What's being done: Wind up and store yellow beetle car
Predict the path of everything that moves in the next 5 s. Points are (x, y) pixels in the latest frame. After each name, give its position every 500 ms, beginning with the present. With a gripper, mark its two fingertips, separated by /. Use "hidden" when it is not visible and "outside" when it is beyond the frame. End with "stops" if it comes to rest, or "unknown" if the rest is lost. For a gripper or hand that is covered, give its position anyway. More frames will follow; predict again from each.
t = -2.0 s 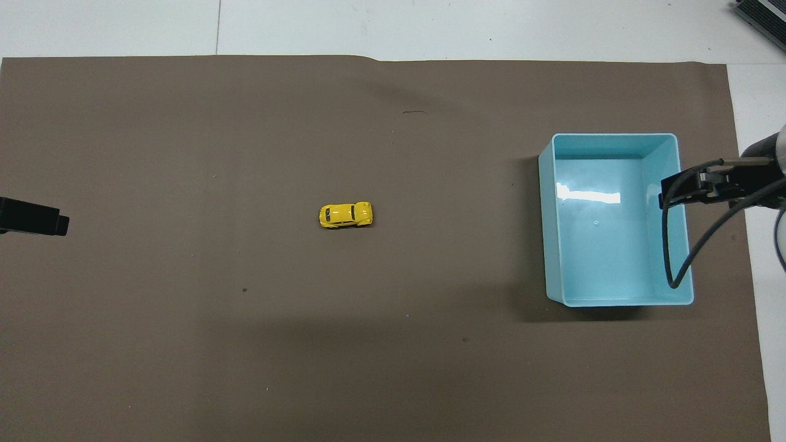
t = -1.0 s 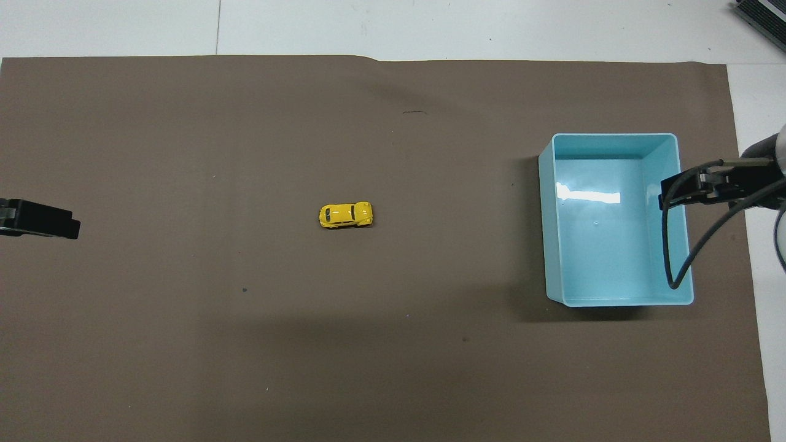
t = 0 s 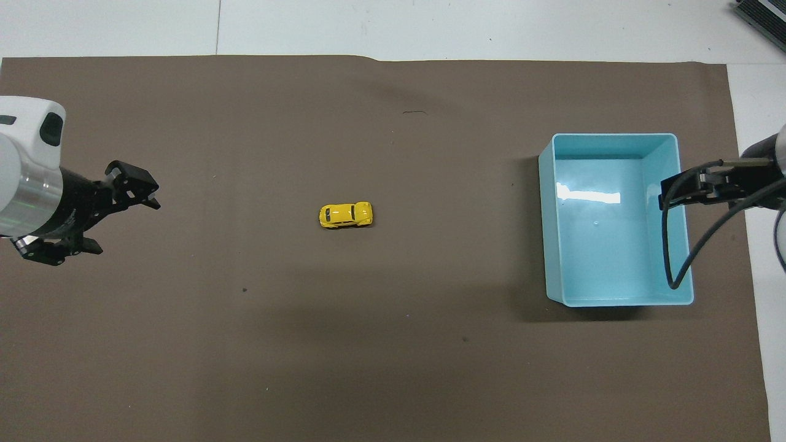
yellow beetle toy car: (346, 215) (346, 215) (346, 215) (346, 215) (346, 215) (346, 215) (346, 215) (346, 215) (347, 216) (338, 216) (317, 214)
robot's left gripper: (151, 203)/(96, 244) (176, 183)/(146, 239) (232, 175)/(223, 231) (294, 174)/(299, 224) (323, 179)/(334, 223) (348, 198)/(359, 240) (343, 198)/(354, 235) (345, 202)/(353, 230) (348, 207)/(351, 225) (342, 207)/(344, 224) (316, 204)/(317, 221)

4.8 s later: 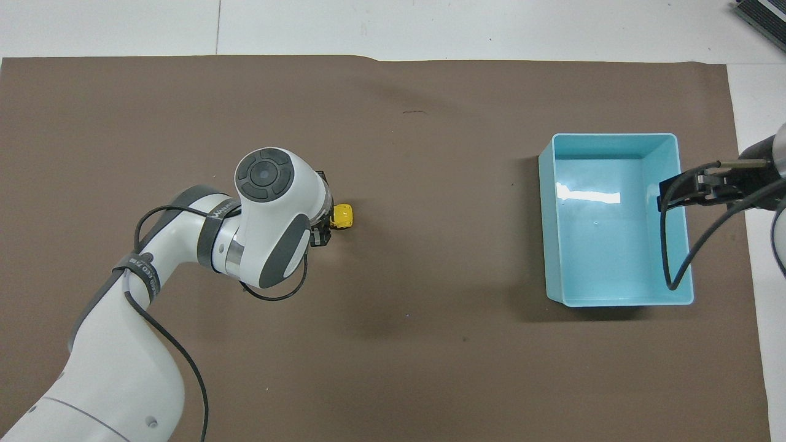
yellow beetle toy car: (327, 215) (302, 212) (297, 211) (326, 212) (443, 212) (506, 210) stops
robot's left gripper: (327, 205)/(328, 223) (303, 202)/(303, 219) (294, 200)/(294, 217) (286, 185)/(285, 227) (287, 180)/(286, 222) (288, 177)/(285, 220) (287, 163)/(277, 207) (274, 150)/(252, 194) (248, 147)/(210, 184) (227, 159)/(175, 178) (186, 179)/(127, 182)
robot's right gripper: (729, 205)/(664, 204) (729, 205)/(664, 204) (729, 205)/(664, 204) (729, 205)/(664, 204) (729, 205)/(664, 204) (729, 205)/(663, 204) (728, 205)/(663, 203) (697, 206)/(635, 185) (668, 219)/(614, 180) (624, 218)/(588, 165) (571, 219)/(553, 164)

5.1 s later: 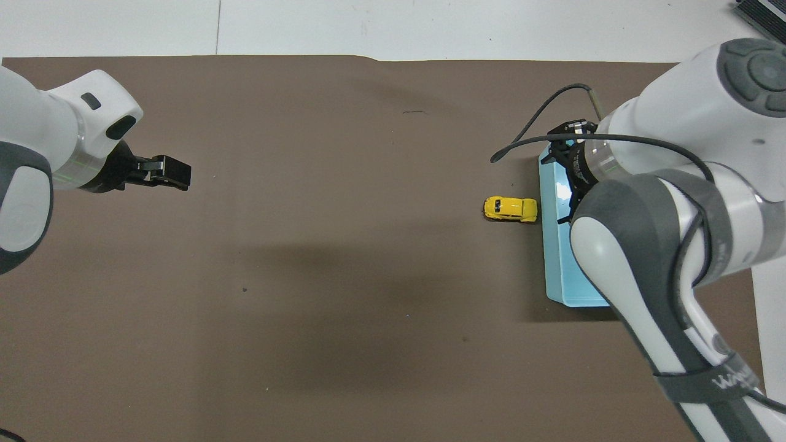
robot's left gripper: (182, 182)/(123, 182) (148, 190)/(85, 184) (119, 196)/(50, 189) (99, 207)/(24, 199) (82, 217)/(3, 209) (77, 218)/outside (77, 221)/outside (77, 222)/outside (86, 226)/(8, 219) (78, 225)/(1, 219) (78, 226)/(0, 219)
robot's right gripper: (563, 218)/(547, 164) (523, 222)/(512, 173) (514, 223)/(508, 177) (505, 224)/(500, 181) (511, 230)/(508, 188) (513, 232)/(510, 191) (511, 223)/(509, 203) (503, 221)/(501, 201) (492, 215)/(489, 194) (496, 214)/(488, 192) (518, 224)/(502, 204)

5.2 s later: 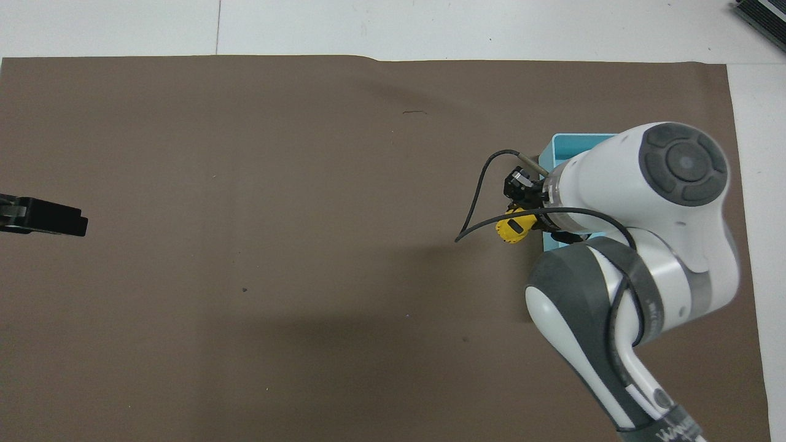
yellow beetle toy car: (526, 220) (599, 206) (644, 206) (648, 209) (631, 216) (615, 224) (605, 230) (597, 234) stops
robot's left gripper: (78, 226)/(0, 219) (78, 226)/(0, 220) (78, 226)/(0, 220) (60, 228)/outside (67, 229)/outside (58, 229)/outside stops
robot's right gripper: (535, 223)/(516, 205) (606, 208)/(582, 196) (656, 206)/(631, 201) (665, 210)/(638, 207) (641, 217)/(616, 215) (625, 223)/(602, 222) (616, 232)/(594, 232) (606, 235)/(585, 235) (625, 225)/(582, 227) (650, 203)/(603, 205) (675, 195)/(623, 196)

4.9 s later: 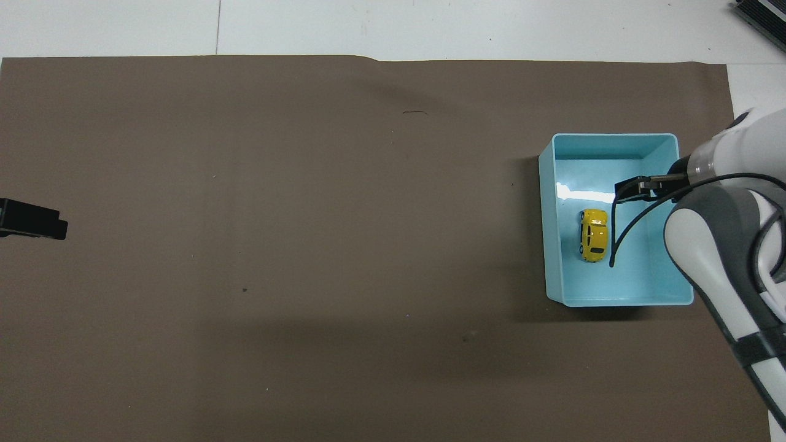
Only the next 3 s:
robot's right gripper: (672, 196)/(620, 197) (718, 190)/(658, 191) (738, 199)/(675, 200) (743, 197)/(677, 199) (754, 199)/(688, 201) stops

